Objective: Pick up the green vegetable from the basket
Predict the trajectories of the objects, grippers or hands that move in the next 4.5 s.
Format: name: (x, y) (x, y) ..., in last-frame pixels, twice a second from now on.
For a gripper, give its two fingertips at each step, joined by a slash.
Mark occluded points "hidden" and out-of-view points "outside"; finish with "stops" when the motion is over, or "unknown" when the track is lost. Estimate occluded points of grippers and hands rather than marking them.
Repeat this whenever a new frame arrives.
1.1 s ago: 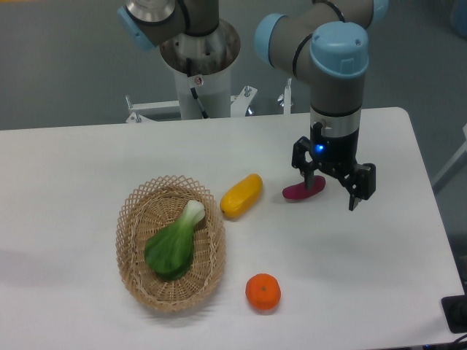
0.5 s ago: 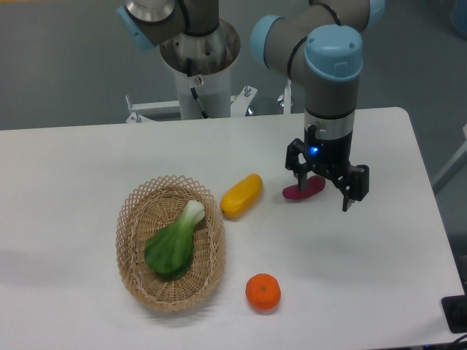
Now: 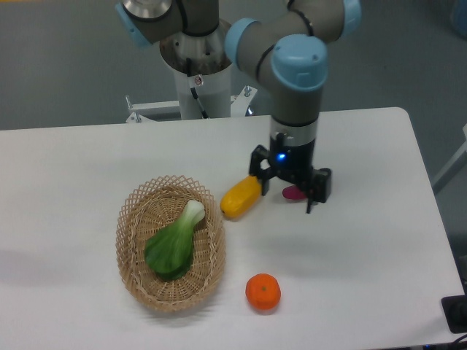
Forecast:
green bok choy: (174, 244) (174, 244) (174, 244) (174, 244) (174, 244) (174, 244) (173, 246) (181, 252) (219, 255) (285, 240)
gripper: (309, 209)/(269, 193) (257, 218)/(217, 203) (213, 227)/(180, 208) (205, 228)/(173, 209) (201, 228)/(170, 210) (202, 229)/(181, 217) (198, 228)/(185, 221) (200, 230)/(187, 222) (240, 238)/(223, 231) (310, 218)/(293, 211)

